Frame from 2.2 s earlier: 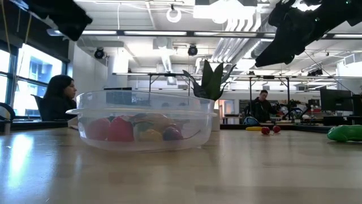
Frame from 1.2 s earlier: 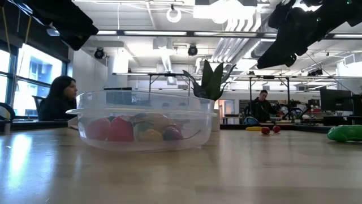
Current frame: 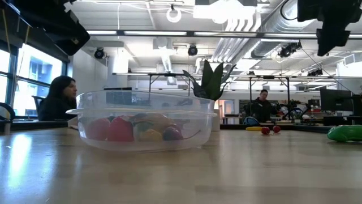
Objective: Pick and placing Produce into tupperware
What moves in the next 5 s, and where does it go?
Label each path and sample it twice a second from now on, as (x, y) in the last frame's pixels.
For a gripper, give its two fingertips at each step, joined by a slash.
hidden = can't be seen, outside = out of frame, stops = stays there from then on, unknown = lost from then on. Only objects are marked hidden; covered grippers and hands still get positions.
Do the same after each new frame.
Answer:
clear plastic tupperware: (144, 120) (144, 120) (147, 120) (150, 121) (156, 121) (182, 122) (200, 122) stops
robot's left gripper: (82, 31)/(75, 23) (86, 35)/(80, 29) (67, 90)/(61, 87) (52, 115)/(42, 112) (75, 122)/(65, 120) (119, 113)/(115, 112) (125, 117)/(122, 116) (130, 61)/(127, 57) (99, 8)/(93, 2) (97, 15)/(92, 9) (97, 15)/(92, 9)
robot's right gripper: (323, 49)/(322, 56) (342, 50)/(343, 59) (338, 59)/(338, 66) (335, 61)/(335, 67) (333, 61)/(333, 67) (330, 61)/(330, 67) (328, 62)/(328, 67) (326, 62)/(326, 67) (327, 62)/(326, 67) (347, 66)/(345, 71) (349, 78)/(346, 81)

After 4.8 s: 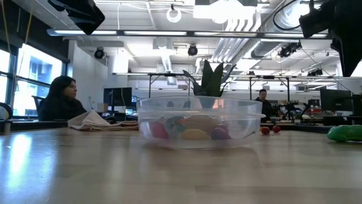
robot's right gripper: (351, 73)/(349, 77) (351, 91)/(346, 92) outside/(358, 112) outside/(360, 121) outside/(360, 133) outside/(360, 138) (356, 139)/(355, 138) stops

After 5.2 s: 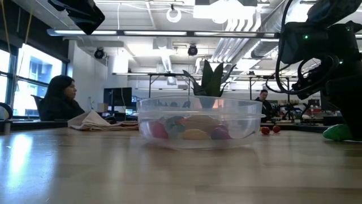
green toy vegetable: (349, 133) (339, 126) (322, 116) (238, 7) (201, 57) (200, 99) (199, 109) (200, 125) stops
robot's right gripper: (357, 139)/(356, 138) (342, 130)/(342, 130) (317, 118)/(317, 120) (234, 7)/(233, 17) (198, 58)/(195, 65) (200, 102)/(197, 105) (199, 102)/(196, 106) (197, 106)/(193, 111) (199, 98)/(194, 103) (233, 56)/(230, 60) (346, 44)/(346, 55)

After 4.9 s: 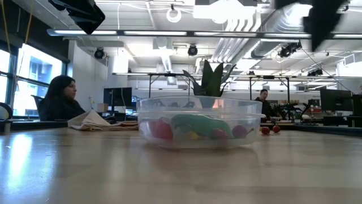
robot's right gripper: (316, 43)/(315, 53) outside outside outside outside outside outside outside outside outside outside

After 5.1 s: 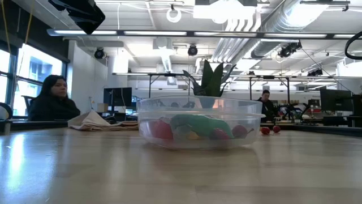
toy peach: hidden hidden hidden hidden hidden hidden (244, 20) (221, 66) (222, 101) (221, 100) (229, 111)
robot's right gripper: outside outside outside outside outside outside (249, 16)/(256, 35) (211, 68)/(217, 81) (213, 105)/(217, 113) (213, 104)/(215, 112) (212, 104)/(214, 111)

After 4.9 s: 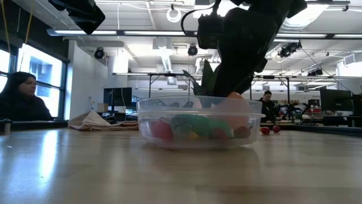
robot's right gripper: (212, 104)/(214, 111) (206, 99)/(208, 107) (206, 50)/(206, 60) (239, 29)/(246, 30) (265, 58)/(276, 56) (262, 91)/(277, 93) (264, 104)/(280, 105) (269, 117)/(285, 117) (273, 120)/(280, 118) (275, 120)/(277, 119) (280, 127)/(280, 125)

